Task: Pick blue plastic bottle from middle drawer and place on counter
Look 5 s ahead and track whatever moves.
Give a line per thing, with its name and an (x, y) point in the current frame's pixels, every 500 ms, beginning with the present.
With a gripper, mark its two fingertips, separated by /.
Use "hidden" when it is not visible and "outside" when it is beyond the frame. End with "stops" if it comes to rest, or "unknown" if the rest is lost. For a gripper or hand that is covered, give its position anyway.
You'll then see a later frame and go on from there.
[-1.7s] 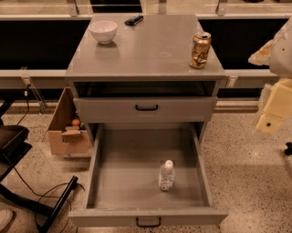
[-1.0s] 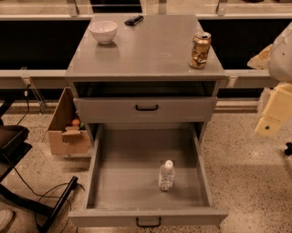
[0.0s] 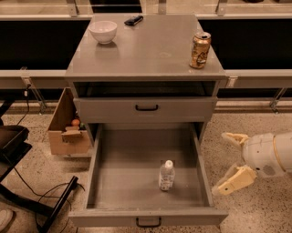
clear plastic bottle: (167, 176) (167, 176) (167, 176) (167, 176) (167, 176) (167, 176) (167, 176) (167, 176) (166, 176) (167, 174) (173, 155)
robot gripper with yellow fingers: (222, 135)/(214, 192) (214, 143)/(199, 194) (208, 145)/(191, 191) (202, 144)/(185, 187) (196, 143)/(181, 184) (190, 146)/(178, 186) (182, 149)/(172, 188) (172, 156)/(164, 186) (164, 164)/(161, 181) (165, 162)/(161, 179) (172, 140)/(168, 161)

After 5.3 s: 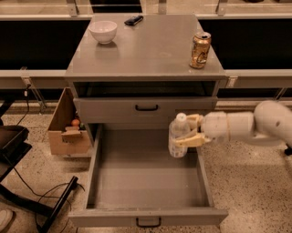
clear plastic bottle: (179, 136) (177, 93) (168, 42) (161, 25) (162, 27) (155, 22) (148, 15) (148, 15) (149, 16) (145, 17) (142, 19)
robot gripper with yellow fingers: (179, 119)/(174, 143) (178, 75)/(171, 100) (167, 23)/(159, 46) (157, 7)/(149, 24) (157, 8)/(150, 26) (152, 5)/(143, 20) (147, 1)/(136, 10) (147, 2)/(136, 10) (148, 3)/(137, 10) (146, 4)/(135, 10) (143, 6)/(131, 11)

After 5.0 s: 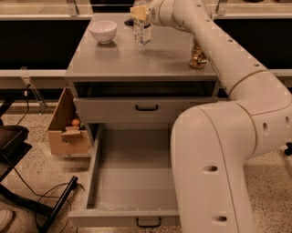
clear plastic bottle: (142, 19) (144, 22) (145, 26) stops
robot gripper with yellow fingers: (143, 6)/(131, 11) (146, 9)/(133, 14) (146, 13)/(135, 19) (146, 14)/(134, 19) (146, 14)/(133, 20) (148, 13)/(132, 20) (151, 10)/(125, 23) (152, 9)/(126, 21) (155, 4)/(128, 16) outside outside

